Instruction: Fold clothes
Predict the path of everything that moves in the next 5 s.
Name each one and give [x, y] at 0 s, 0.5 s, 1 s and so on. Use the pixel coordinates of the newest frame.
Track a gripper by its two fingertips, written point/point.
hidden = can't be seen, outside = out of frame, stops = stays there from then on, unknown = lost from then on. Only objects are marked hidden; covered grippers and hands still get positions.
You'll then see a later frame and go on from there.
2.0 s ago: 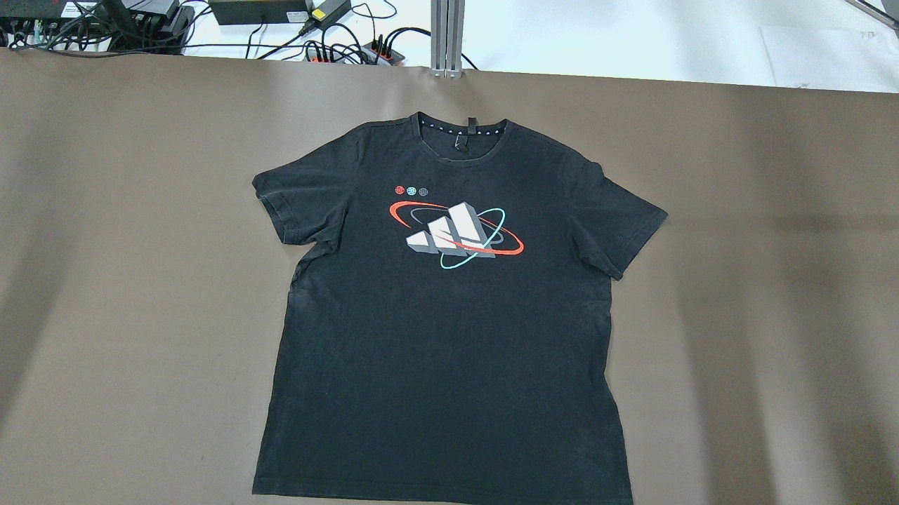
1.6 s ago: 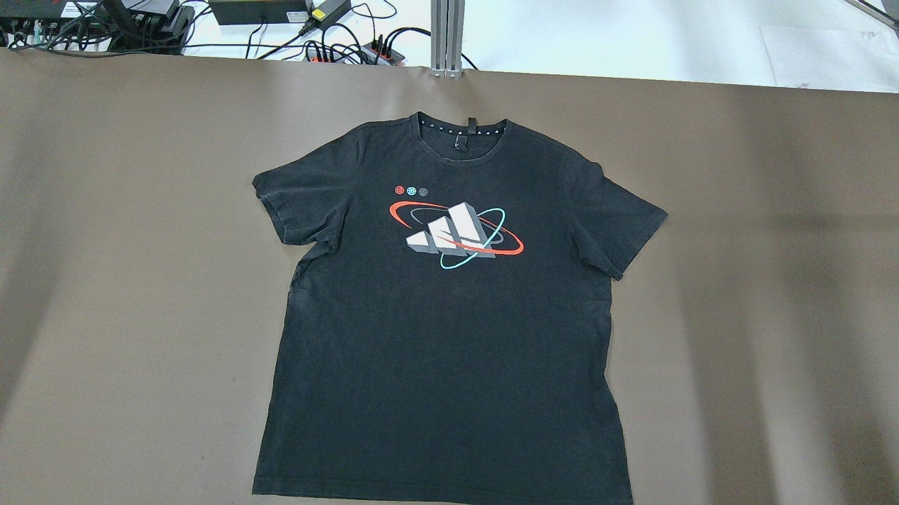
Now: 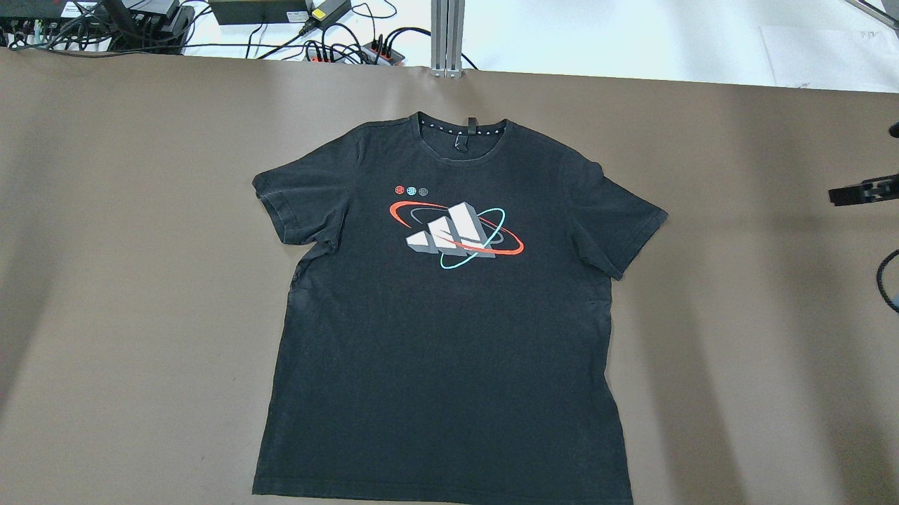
robot's left gripper: outside outside outside outside outside outside outside outside outside [20, 117]/[69, 132] [103, 131]/[149, 139]
robot's right gripper: [825, 195]/[878, 185] [684, 210]/[726, 210] [657, 207]/[689, 208] [655, 213]/[680, 214] [660, 213]/[667, 213] [642, 197]/[643, 197] [566, 207]/[566, 207] [527, 203]/[528, 203] [521, 203]/[536, 205] [515, 204]/[558, 211] [539, 223]/[581, 230]

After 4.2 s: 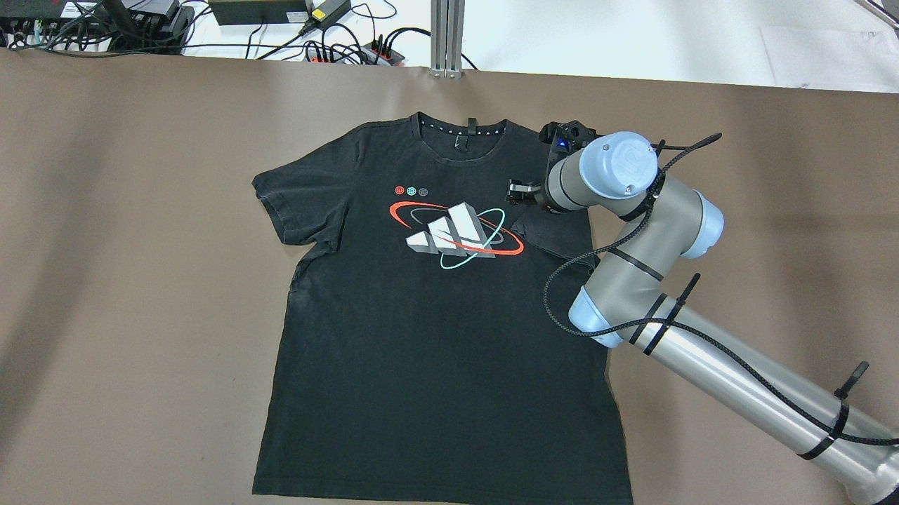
robot's left gripper: outside [71, 127]/[118, 138] [108, 128]/[154, 135] [114, 122]/[160, 128] [139, 115]/[185, 119] [201, 134]/[241, 137] [230, 168]/[263, 171] [242, 180]/[268, 184] [249, 184]/[264, 186] [257, 185]/[258, 185] [277, 177]/[278, 177]
robot's right gripper: [515, 201]/[540, 205] [525, 211]/[568, 218] [541, 235]/[584, 242] [548, 277]/[591, 286] [562, 302]/[606, 312] [568, 300]/[613, 310] stops

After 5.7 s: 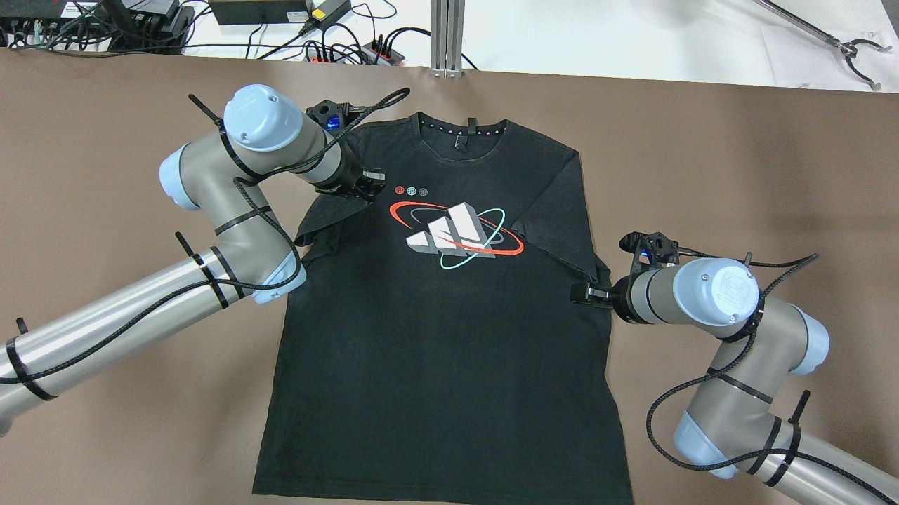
robot's left gripper: [373, 197]/[374, 197] [382, 193]/[383, 193] [393, 194]/[393, 194] [395, 202]/[406, 200] [367, 215]/[409, 206] [317, 257]/[360, 245] [327, 282]/[370, 272] [324, 290]/[368, 283] [316, 291]/[360, 284] stops
robot's right gripper: [577, 298]/[621, 308] [577, 302]/[621, 312] [578, 300]/[622, 310] [578, 300]/[621, 310] [569, 288]/[614, 301] [569, 332]/[616, 360] [617, 445]/[659, 474] [617, 497]/outside [616, 501]/outside [620, 502]/outside outside

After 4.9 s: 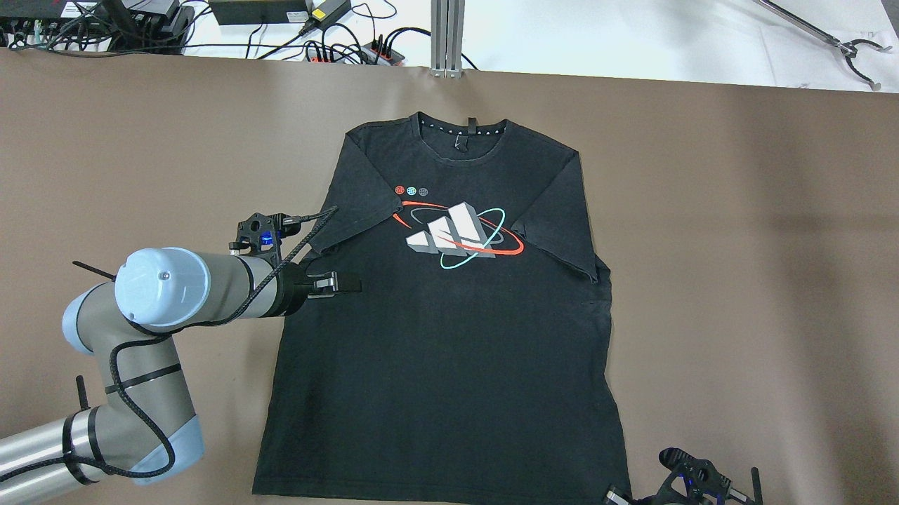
robot's left gripper: [316, 292]/[359, 285] [313, 288]/[357, 280] [273, 338]/[317, 326] [240, 443]/[284, 431] [240, 494]/[277, 485] [245, 493]/[275, 486] [249, 490]/[275, 484] [253, 483]/[271, 478] [260, 481]/[263, 481] [262, 483]/[263, 483] [251, 477]/[252, 477]
robot's right gripper: outside outside outside outside outside outside outside outside outside outside [651, 503]/[651, 503]

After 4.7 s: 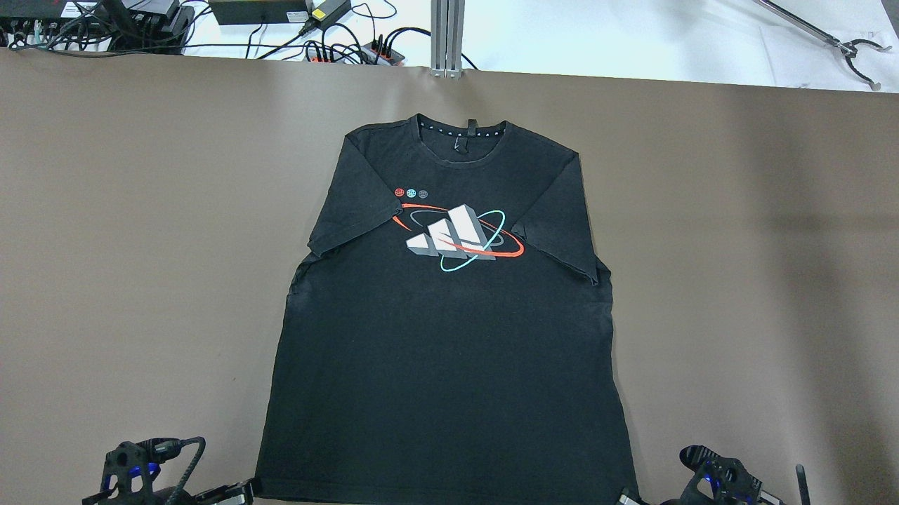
black printed T-shirt: [449, 323] [448, 324] [453, 294] [457, 255] [451, 226] [452, 218] stops
robot's left gripper: [258, 483]/[259, 482] [252, 469]/[253, 469] [296, 361]/[297, 361] [301, 220]/[302, 220] [257, 165]/[258, 165] [266, 152]/[267, 152] [296, 138]/[297, 138] [296, 137]/[297, 137] [295, 128]/[304, 125] [290, 134]/[321, 122] [291, 136]/[323, 123]
robot's right gripper: outside [642, 486]/[642, 486] [627, 366]/[627, 366] [637, 243]/[638, 243] [659, 168]/[660, 168] [657, 157]/[657, 157] [643, 159]/[643, 159] [613, 145]/[613, 146] [593, 141]/[600, 146] [593, 175]/[614, 190] [600, 260]/[624, 275]

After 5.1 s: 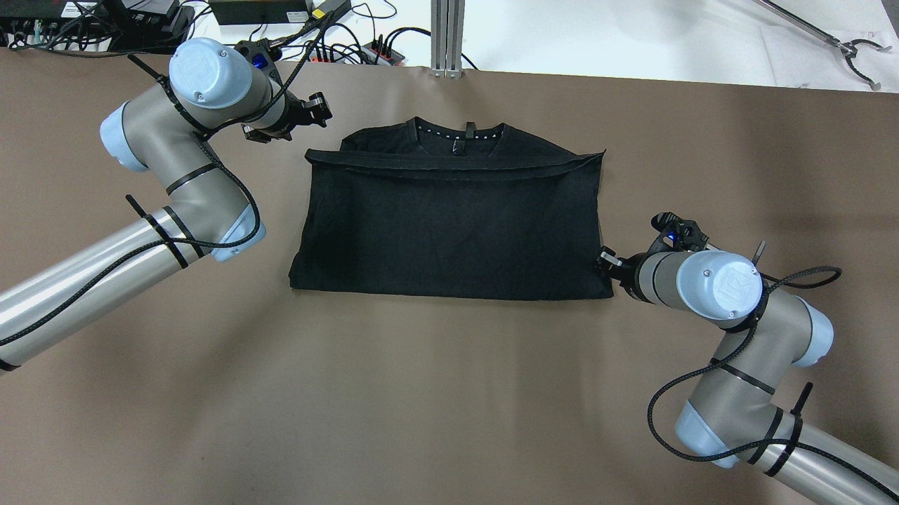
black printed T-shirt: [454, 219] [453, 219] [452, 220] [452, 220] [452, 220] [452, 220] [452, 220] [453, 222] [454, 228] [458, 247] [473, 309]
robot's left gripper: [292, 135]/[324, 123] [296, 134]/[328, 121] [298, 137]/[330, 124] [307, 143]/[338, 130] [311, 146]/[342, 134] [311, 148]/[342, 135] [313, 147]/[344, 134] [314, 146]/[345, 133] [314, 146]/[345, 133] [312, 145]/[343, 132] [297, 133]/[328, 120]
robot's right gripper: [600, 267]/[622, 282] [600, 274]/[620, 288] [594, 284]/[609, 295] [605, 326]/[605, 326] [594, 349]/[595, 350] [596, 293]/[613, 309] [598, 289]/[616, 306] [595, 291]/[613, 307] [597, 296]/[598, 297] [590, 348]/[591, 349] [541, 487]/[542, 488]

